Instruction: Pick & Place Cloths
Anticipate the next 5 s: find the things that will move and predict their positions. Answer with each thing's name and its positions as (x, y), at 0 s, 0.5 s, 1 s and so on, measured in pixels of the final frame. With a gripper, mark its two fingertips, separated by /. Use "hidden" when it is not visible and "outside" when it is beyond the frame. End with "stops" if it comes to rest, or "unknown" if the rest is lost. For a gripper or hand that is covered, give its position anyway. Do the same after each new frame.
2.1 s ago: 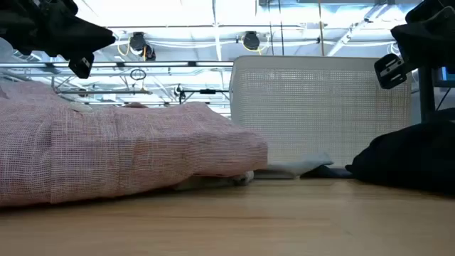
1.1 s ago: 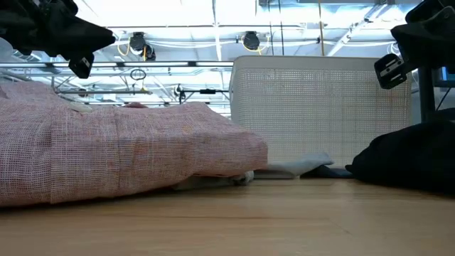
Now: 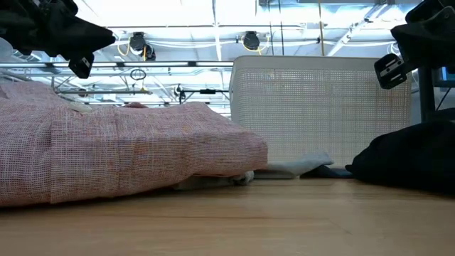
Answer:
robot's left gripper: (116, 39)/(114, 35) (116, 39)/(114, 35) (122, 28)/(121, 24) outside outside outside outside outside (153, 39)/outside (137, 77)/(143, 41) (126, 152)/(141, 147)
robot's right gripper: (398, 45)/(398, 45) (398, 45)/(398, 45) (398, 45)/(397, 45) (398, 45)/(397, 46) (398, 44)/(397, 44) (398, 44)/(397, 44) (398, 44)/(397, 44) (395, 45)/(394, 45) (371, 56)/(370, 57) stops

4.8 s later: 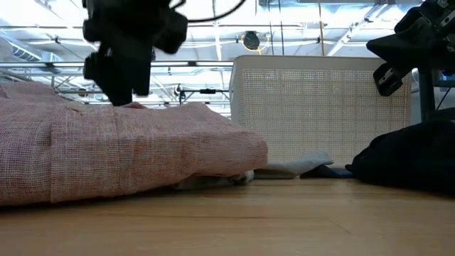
pink woven garment: (117, 148) (122, 146) (127, 144) (132, 142) (155, 64) (206, 16) hidden hidden (213, 1) (216, 9) (241, 15)
robot's left gripper: (131, 121)/(146, 103) (121, 186)/(130, 193) (139, 191)/(140, 192) (157, 128)/(158, 127) outside outside outside outside outside outside outside

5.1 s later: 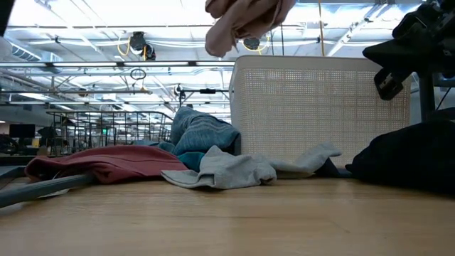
pink woven garment: (247, 16) (277, 28) (309, 55) (318, 92) hidden hidden hidden hidden hidden hidden hidden
robot's left gripper: outside outside (288, 36)/(289, 36) (299, 72)/(301, 73) (296, 72)/(302, 73) outside outside outside outside (152, 53)/(152, 52) (141, 106)/(144, 105)
robot's right gripper: (368, 65)/(367, 66) (416, 36)/(415, 37) (424, 36)/(424, 36) (424, 36)/(424, 37) (424, 36)/(424, 37) (425, 36)/(424, 37) (424, 37)/(424, 37) (424, 37)/(424, 37) (424, 36)/(423, 37) (415, 39)/(414, 40) (415, 39)/(415, 40)

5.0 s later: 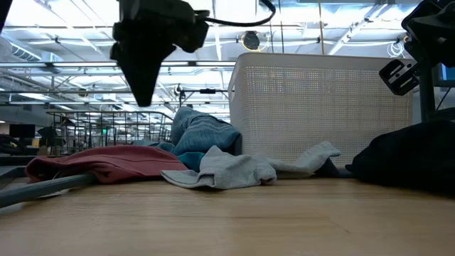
maroon cloth: (108, 165) (108, 165) (108, 165) (108, 165) (108, 165) (107, 165) (107, 165) (106, 165) (104, 154) (110, 119) (128, 90)
robot's left gripper: (141, 106)/(144, 105) (162, 107)/(162, 102) (142, 128)/(141, 126) (86, 128)/(75, 130) (57, 123)/(37, 128) (40, 150)/(22, 163) (42, 177)/(26, 195) (37, 190)/(32, 195) (88, 129)/(88, 129) (138, 55)/(138, 55) outside

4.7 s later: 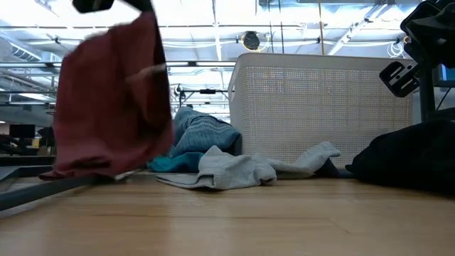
maroon cloth: (113, 104) (138, 81) (163, 57) (188, 34) (191, 46) (193, 58) (160, 50) (148, 49) (131, 46) (111, 45) (77, 36)
robot's left gripper: (157, 14)/(157, 14) outside outside outside outside outside outside outside outside outside outside
robot's right gripper: (415, 41)/(414, 41) (414, 41)/(414, 42) (413, 40)/(413, 40) (402, 44)/(401, 45) (402, 45)/(401, 45) (402, 46)/(401, 46) (401, 46)/(401, 47) (401, 46)/(401, 47) (387, 53)/(387, 54) stops

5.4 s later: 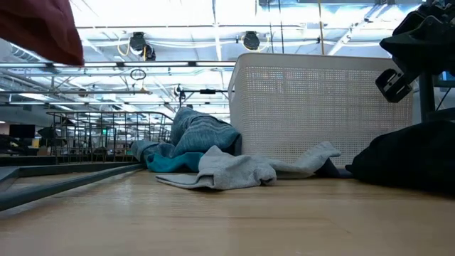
maroon cloth: (39, 23) (2, 48) hidden hidden hidden hidden hidden hidden hidden hidden hidden

